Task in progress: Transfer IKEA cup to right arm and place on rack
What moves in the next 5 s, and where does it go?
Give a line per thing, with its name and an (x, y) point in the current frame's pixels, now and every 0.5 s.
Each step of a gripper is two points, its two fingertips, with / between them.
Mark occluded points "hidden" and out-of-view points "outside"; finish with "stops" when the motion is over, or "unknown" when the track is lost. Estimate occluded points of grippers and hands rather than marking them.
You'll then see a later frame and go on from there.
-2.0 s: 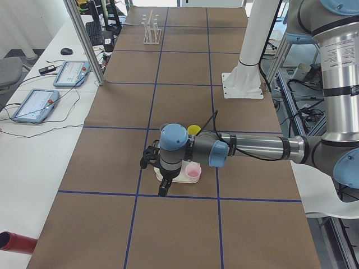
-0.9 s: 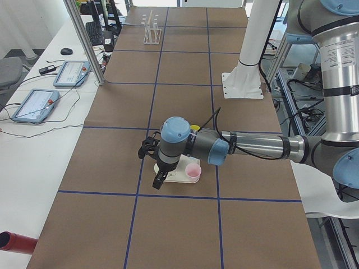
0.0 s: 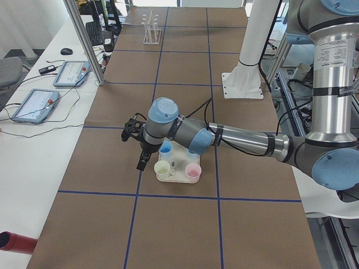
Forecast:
pale cream cup: (162, 169) (162, 169) (162, 169) (162, 169) (162, 169) (162, 169) (162, 169) (161, 169) (160, 167) (159, 166) (151, 158)
robot's left gripper: (140, 168)/(148, 150) (126, 158)/(139, 143) (121, 160)/(136, 146) (129, 164)/(143, 151) (140, 174)/(153, 161) (146, 178)/(157, 165) (148, 177)/(159, 164) (153, 174)/(158, 168) (154, 175)/(159, 170) (157, 170)/(157, 170) (144, 164)/(144, 164)
robot's right gripper: outside outside (177, 2)/outside (178, 11)/(175, 8) (181, 20)/(179, 17) (181, 22)/(179, 18) (181, 22)/(179, 18) (181, 22)/(179, 18) (181, 22)/(179, 18) (181, 22)/(179, 18) (178, 22)/(176, 18)

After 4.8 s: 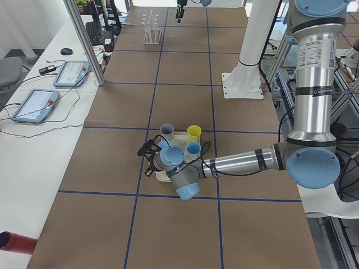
pale cream cup: (158, 165) (136, 143) (139, 104) (146, 67) (153, 58) (160, 48) (165, 42) (168, 42) (170, 42) stops
robot's left gripper: (151, 167)/(152, 167) (133, 150)/(133, 150) (133, 110)/(133, 109) (150, 72)/(150, 72) (162, 51)/(162, 50) (167, 45)/(167, 45) (169, 45)/(169, 44) (172, 45)/(172, 45) (174, 46)/(174, 46) stops
robot's right gripper: (179, 22)/(177, 18) (174, 23)/(171, 20) (171, 24)/(165, 23) (169, 27)/(161, 25) (167, 32)/(158, 28) (173, 42)/(162, 36) (179, 46)/(167, 41) stops

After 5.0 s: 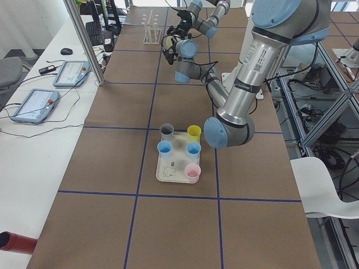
pale cream cup: (171, 43) (171, 43) (171, 43) (170, 43) (170, 42) (170, 42) (163, 39) (157, 33) (154, 23) (151, 13) (148, 6)
robot's left gripper: (176, 48)/(175, 48) (175, 49)/(175, 49) (175, 49)/(175, 49) (175, 49)/(175, 49) (177, 51)/(174, 45) (178, 62)/(173, 47) (174, 78)/(172, 63) (171, 85)/(171, 71) stops
robot's right gripper: (180, 47)/(168, 42) (181, 47)/(168, 42) (179, 47)/(168, 42) (178, 47)/(169, 43) (178, 47)/(169, 43) (176, 46)/(168, 42) (169, 46)/(161, 41) (162, 37)/(156, 32) (157, 20)/(151, 14) (155, 6)/(148, 2) (152, 3)/(145, 1)

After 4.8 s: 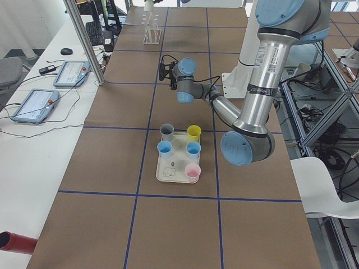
pale cream cup: (149, 6) (147, 7) (145, 8) (143, 9) (142, 11) (142, 14) (143, 17) (144, 21) stops
robot's left gripper: (171, 85)/(171, 70) (171, 85)/(171, 70) (171, 86)/(171, 71) (171, 86)/(171, 71) (171, 86)/(171, 71) (171, 86)/(171, 71) (171, 86)/(172, 71) (171, 86)/(172, 72) (171, 86)/(172, 71) (169, 92)/(171, 77) (162, 116)/(168, 101)
robot's right gripper: (153, 5)/(146, 2) (150, 3)/(143, 1) (148, 6)/(141, 5) (147, 7)/(141, 5) (147, 8)/(140, 7) (147, 10)/(140, 9) (147, 11)/(141, 11) (149, 12)/(140, 11) (147, 12)/(139, 11) (148, 14)/(139, 10) (155, 18)/(146, 9)

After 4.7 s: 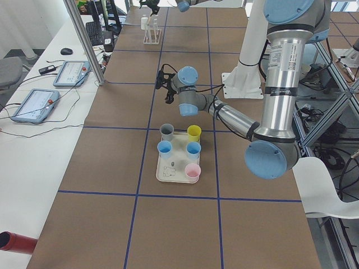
blue cup: (164, 150) (164, 150) (164, 150) (164, 150) (164, 150) (164, 150) (164, 150) (162, 146) (160, 142) (160, 123) (160, 86)
robot's left gripper: (166, 100)/(169, 85) (159, 126)/(167, 113) (152, 151)/(160, 137) (152, 161)/(159, 147) (153, 160)/(161, 147) (156, 158)/(162, 148) (158, 155)/(161, 149) (160, 152)/(160, 152) (161, 150)/(161, 149) (155, 136)/(156, 136) (157, 96)/(157, 96)
robot's right gripper: (151, 16)/(142, 9) (157, 20)/(149, 12) (163, 29)/(156, 22) (164, 31)/(157, 24) (165, 31)/(158, 24) (165, 31)/(158, 24) (165, 32)/(158, 24) (165, 32)/(158, 25) (165, 32)/(158, 25) (165, 33)/(158, 27) (167, 37)/(158, 31)

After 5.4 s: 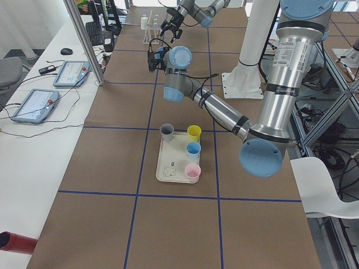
blue cup: (161, 55) (165, 51) (169, 47) (173, 43) (175, 44) (175, 44) (175, 44) (175, 44) (173, 43) (169, 40) (164, 38)
robot's left gripper: (163, 63)/(163, 63) (171, 46)/(171, 46) (172, 47)/(172, 47) (175, 49)/(175, 48) (177, 50)/(177, 50) (177, 52)/(177, 52) (177, 52)/(177, 52) (177, 51)/(177, 51) (176, 58)/(174, 46) (171, 74)/(169, 58) (162, 90)/(165, 75)
robot's right gripper: (171, 43)/(162, 37) (177, 47)/(166, 42) (183, 49)/(171, 43) (184, 49)/(172, 43) (184, 49)/(172, 43) (185, 49)/(173, 43) (183, 49)/(173, 44) (182, 49)/(173, 45) (181, 49)/(173, 44) (179, 48)/(171, 43) (169, 42)/(162, 36)

